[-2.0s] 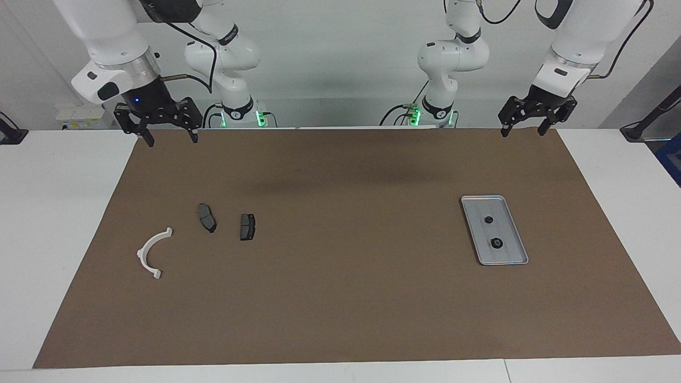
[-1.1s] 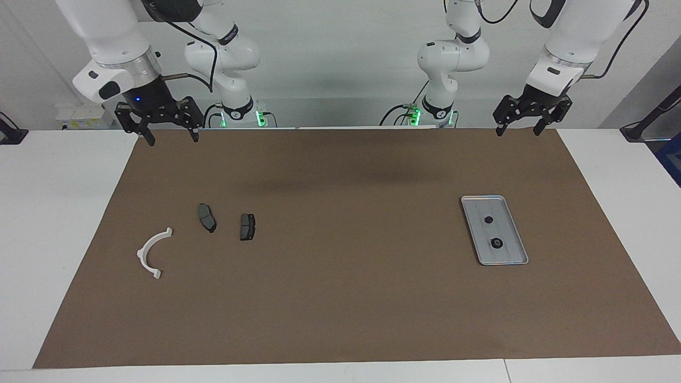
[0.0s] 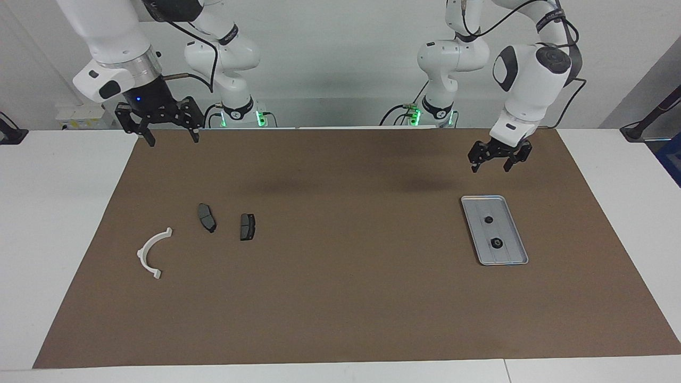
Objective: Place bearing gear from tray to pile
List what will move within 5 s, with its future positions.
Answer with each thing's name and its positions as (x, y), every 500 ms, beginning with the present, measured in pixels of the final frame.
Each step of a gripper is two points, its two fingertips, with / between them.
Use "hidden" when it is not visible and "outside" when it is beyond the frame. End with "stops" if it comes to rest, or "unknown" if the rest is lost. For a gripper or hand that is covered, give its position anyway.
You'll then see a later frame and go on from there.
small black bearing gear: (488, 219) (488, 219) (488, 219) (488, 219) (488, 219) (488, 219) (488, 219) (493, 217) (453, 207) (400, 200) (355, 206)
robot's left gripper: (476, 171)/(506, 169) (474, 193)/(502, 193) (477, 205)/(504, 205) (473, 213)/(500, 214) (475, 214)/(502, 215) (476, 218)/(502, 219) (486, 221)/(494, 221) (496, 216)/(503, 216) (439, 208)/(446, 206) (375, 201)/(381, 199) (350, 209)/(357, 207)

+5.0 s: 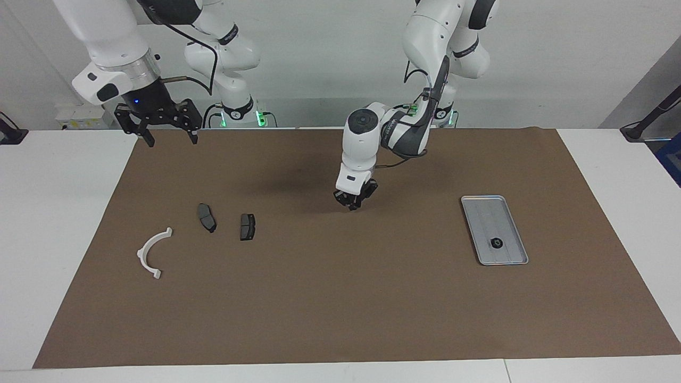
robot's left gripper: (350, 209)/(356, 207) (350, 212)/(357, 209) (351, 213)/(357, 211) (346, 216)/(369, 208) (418, 231)/(443, 223) (485, 218)/(511, 215) (490, 220)/(516, 219) (488, 234)/(513, 233) (487, 238)/(512, 237) stops
robot's right gripper: (154, 144)/(194, 142) (169, 152)/(205, 154) (197, 162)/(231, 165) (212, 165)/(245, 169) (232, 167)/(264, 172) (276, 173)/(306, 181) (315, 180)/(342, 189) (342, 191)/(365, 201) (343, 205)/(366, 216) stops

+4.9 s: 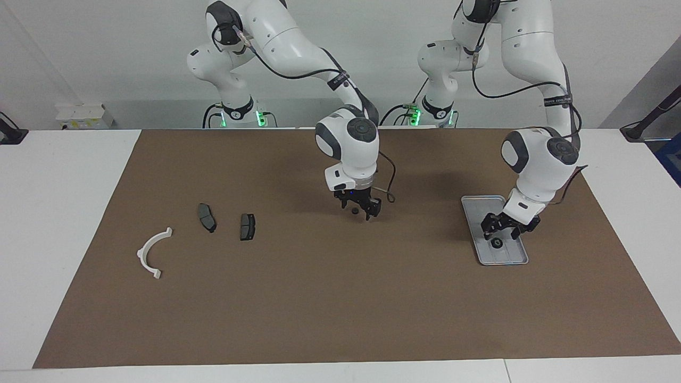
small black bearing gear: (354, 211) (354, 211) (354, 211) (354, 211) (352, 209) (338, 204) (278, 203) (222, 220) (206, 246) (198, 264) (197, 273)
larger black bearing gear: (497, 243) (497, 243) (497, 243) (498, 242) (503, 236) (496, 235) (437, 228) (383, 216) (359, 209) (352, 210) (347, 209)
robot's left gripper: (487, 240)/(512, 240) (486, 242)/(510, 241) (493, 243)/(503, 243) (496, 241)/(507, 241) (503, 234)/(513, 234) (498, 235)/(508, 234) (428, 232)/(438, 230) (375, 217)/(385, 215) (353, 212)/(362, 209) (345, 213)/(354, 210) (340, 210)/(349, 208)
robot's right gripper: (345, 208)/(367, 220) (345, 208)/(364, 218) (348, 208)/(363, 216) (351, 210)/(360, 215) (351, 210)/(357, 213) (338, 206)/(345, 209) (275, 197)/(284, 198) (210, 218)/(219, 217) (204, 250)/(212, 249) (192, 269)/(201, 268) (193, 275)/(201, 274)

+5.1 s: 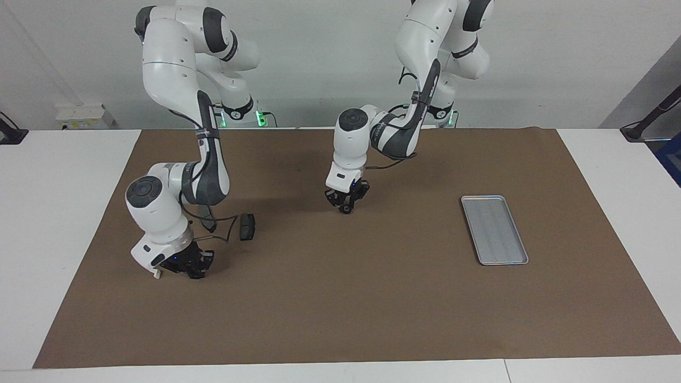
robot's left gripper: (340, 211)/(350, 208) (341, 212)/(351, 209) (337, 214)/(360, 207) (357, 221)/(383, 212) (411, 209)/(441, 201) (506, 204)/(540, 201) (546, 173)/(578, 171) (550, 146)/(552, 146) (545, 115)/(545, 115) (528, 119)/(529, 119) (515, 116)/(538, 116)
robot's right gripper: (193, 276)/(201, 275) (192, 277)/(202, 276) (180, 272)/(213, 268) (182, 245)/(218, 240) (219, 209)/(254, 210) (290, 180)/(319, 191) (322, 184)/(349, 195) (335, 193)/(360, 204) (337, 199)/(361, 209) (337, 205)/(361, 216) (336, 208)/(357, 217)

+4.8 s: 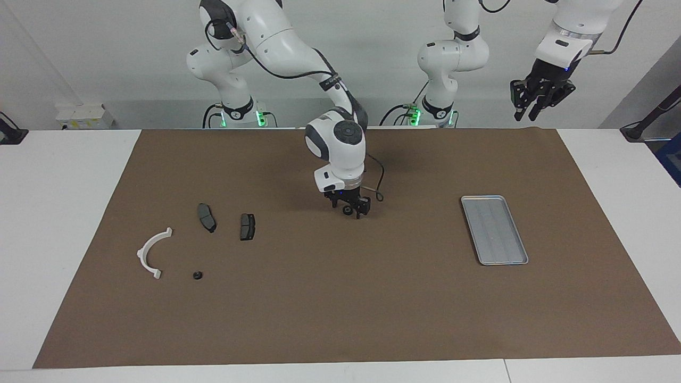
larger black bearing gear: (348, 210) (348, 210) (345, 211) (314, 211) (261, 218) (229, 237) (225, 257) (225, 265) stops
robot's left gripper: (519, 118)/(532, 117) (510, 118)/(545, 117) (513, 137)/(548, 137) (515, 138)/(550, 137) (515, 133)/(549, 132) (515, 135)/(550, 134) (508, 135)/(544, 135) (503, 135)/(538, 136) (503, 134)/(540, 134) stops
robot's right gripper: (336, 207)/(358, 217) (343, 211)/(353, 215) (342, 210)/(351, 214) (313, 212)/(324, 216) (253, 220)/(265, 221) (224, 241)/(237, 241) (221, 261)/(233, 260) (219, 268)/(231, 267) (213, 267)/(237, 266) (208, 265)/(239, 263) (200, 253)/(233, 251)

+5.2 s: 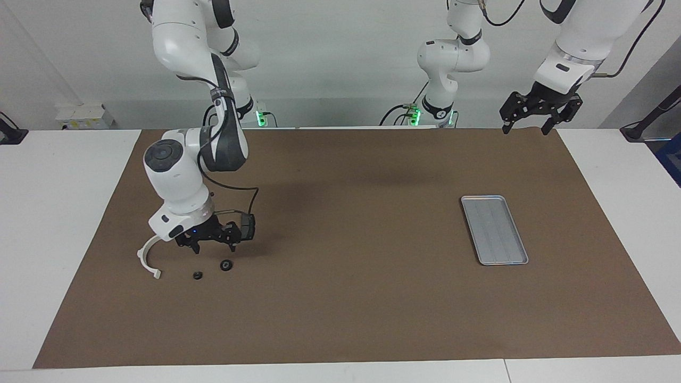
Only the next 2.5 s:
robot's right gripper: (193, 245)/(226, 244) (170, 193)/(206, 192) (166, 140)/(204, 139) (162, 139)/(200, 139) (155, 141)/(193, 142) (154, 141)/(193, 141)

